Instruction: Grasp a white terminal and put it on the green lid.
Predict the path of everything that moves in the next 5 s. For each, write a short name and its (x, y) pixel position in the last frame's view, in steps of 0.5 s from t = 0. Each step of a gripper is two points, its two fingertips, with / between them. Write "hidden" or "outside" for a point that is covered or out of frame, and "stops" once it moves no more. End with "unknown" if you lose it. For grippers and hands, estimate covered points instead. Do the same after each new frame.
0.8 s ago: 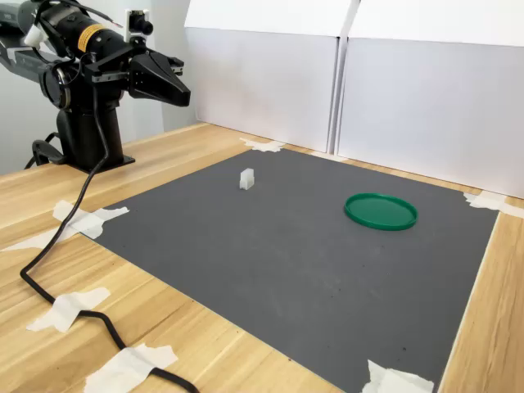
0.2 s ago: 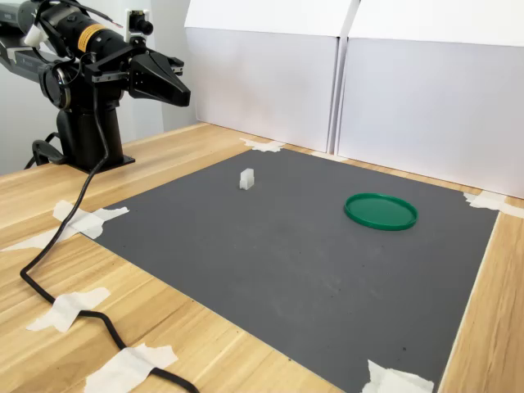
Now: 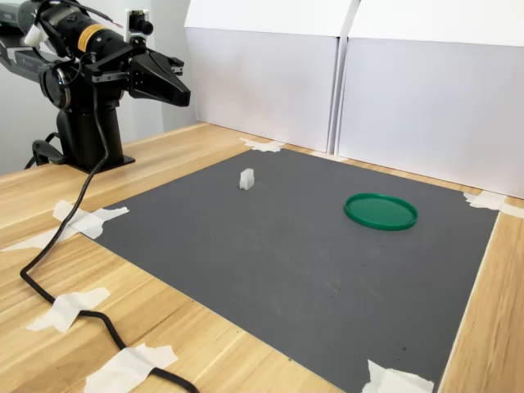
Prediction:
gripper: (186, 102)/(186, 102) (198, 90)/(198, 90) (190, 83)/(190, 83) (202, 93)/(202, 93) (196, 94)/(195, 100) (212, 73)/(209, 93) (225, 77)/(215, 94) (226, 112)/(220, 128) (240, 131)/(241, 150) (243, 154)/(245, 175) (245, 162)/(248, 183)

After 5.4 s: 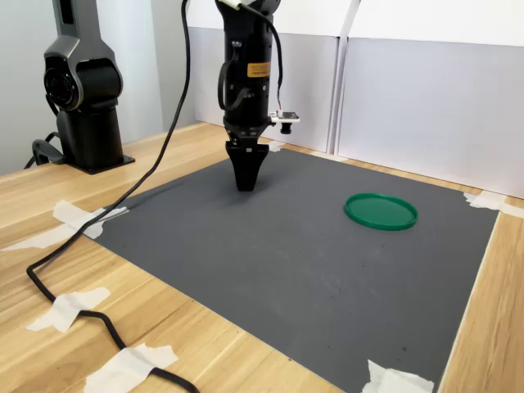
white terminal block: hidden (246, 179) (293, 146) (349, 131) (378, 159) (377, 185) (377, 197) (377, 204) stops
gripper: (243, 169)/(245, 190) (242, 176)/(243, 185) (262, 156)/(264, 165) (353, 131)/(363, 133) (375, 158)/(385, 165) (368, 184)/(377, 193) (369, 184)/(382, 196) (373, 165)/(390, 178) (394, 60)/(396, 59) (305, 3)/(305, 3) (211, 34)/(211, 34)

